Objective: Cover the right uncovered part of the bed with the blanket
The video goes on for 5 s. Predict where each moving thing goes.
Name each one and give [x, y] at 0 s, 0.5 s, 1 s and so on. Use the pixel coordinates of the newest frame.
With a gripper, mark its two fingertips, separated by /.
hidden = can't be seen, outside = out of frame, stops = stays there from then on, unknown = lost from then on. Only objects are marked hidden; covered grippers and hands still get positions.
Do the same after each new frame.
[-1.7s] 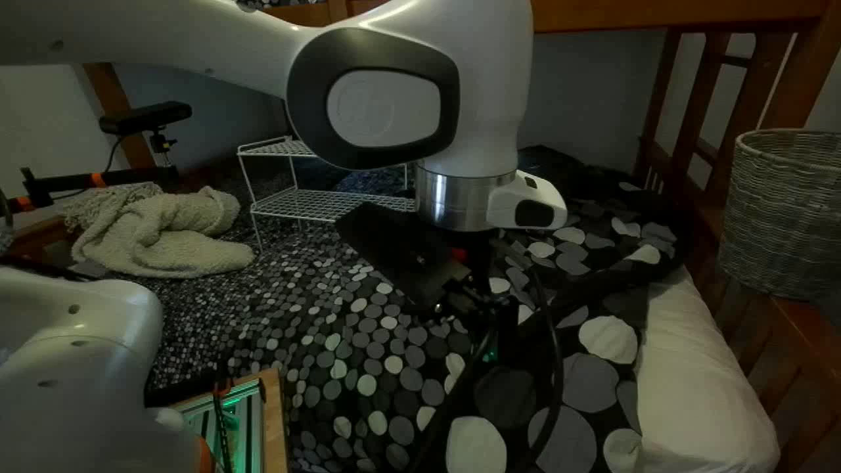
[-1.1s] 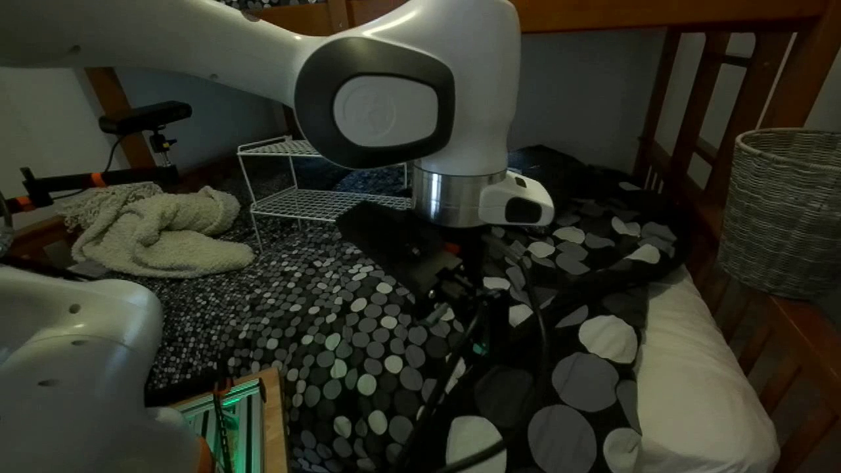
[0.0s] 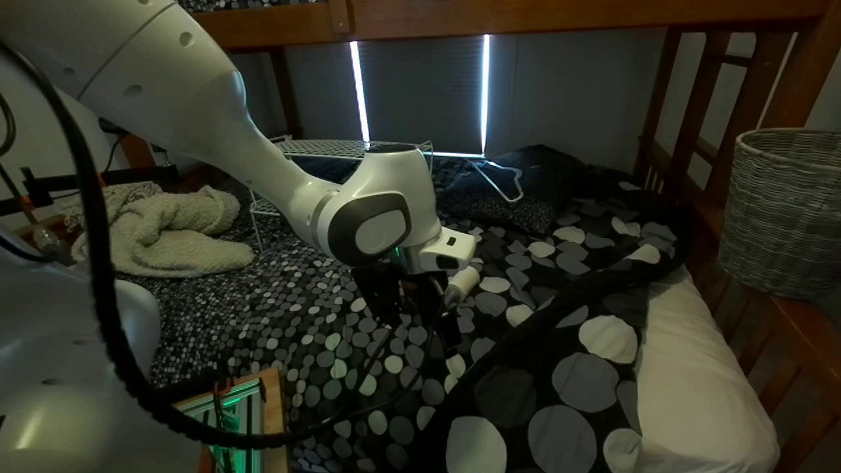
gripper: [451, 355]/[429, 326] [454, 365]/[432, 340] [450, 386]/[430, 361] [454, 399]/[435, 374] [463, 406]/[445, 381] [464, 411]/[452, 393] [469, 403]/[468, 401] [494, 407]/[493, 406] [530, 423]/[529, 422] [530, 427]/[529, 425] [564, 435]/[562, 433]

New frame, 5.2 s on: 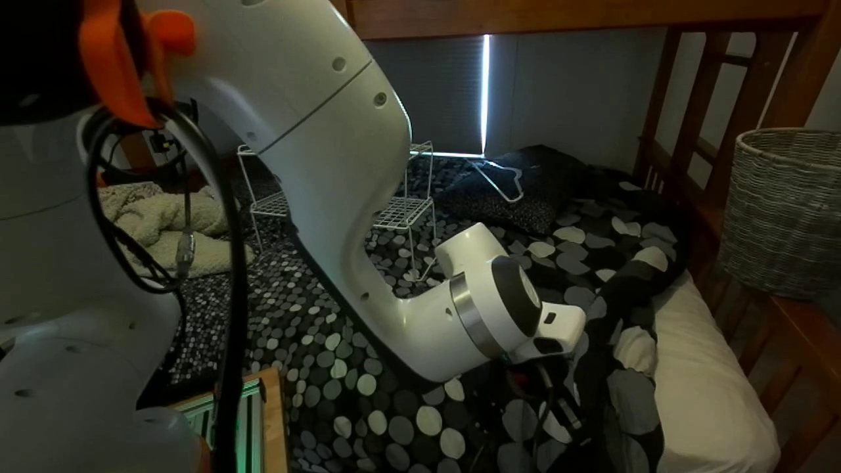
black polka-dot blanket: [430, 319] [437, 321] [442, 322] [447, 323] [451, 325] [454, 326] [457, 326] [460, 327] stops
gripper: [590, 449]/[589, 447] outside outside outside outside outside outside outside outside outside outside

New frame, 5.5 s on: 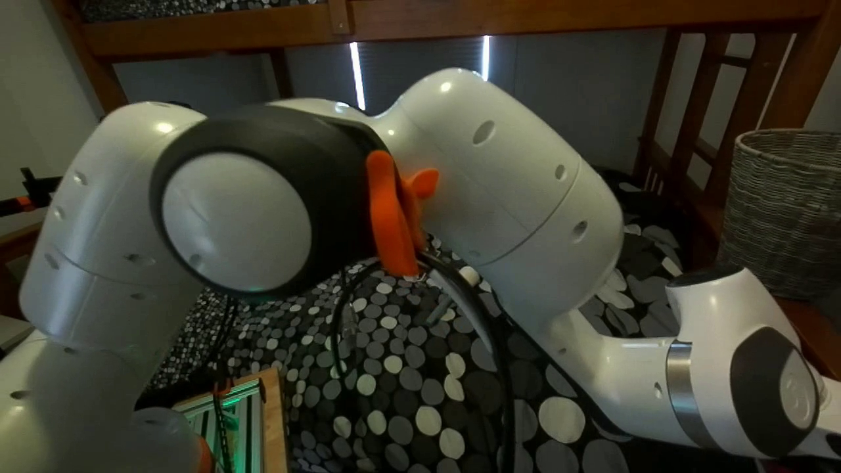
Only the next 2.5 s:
gripper: outside outside outside/[773, 455] [718, 382]/[680, 339] [676, 322]/[639, 289] [662, 287]/[629, 255]

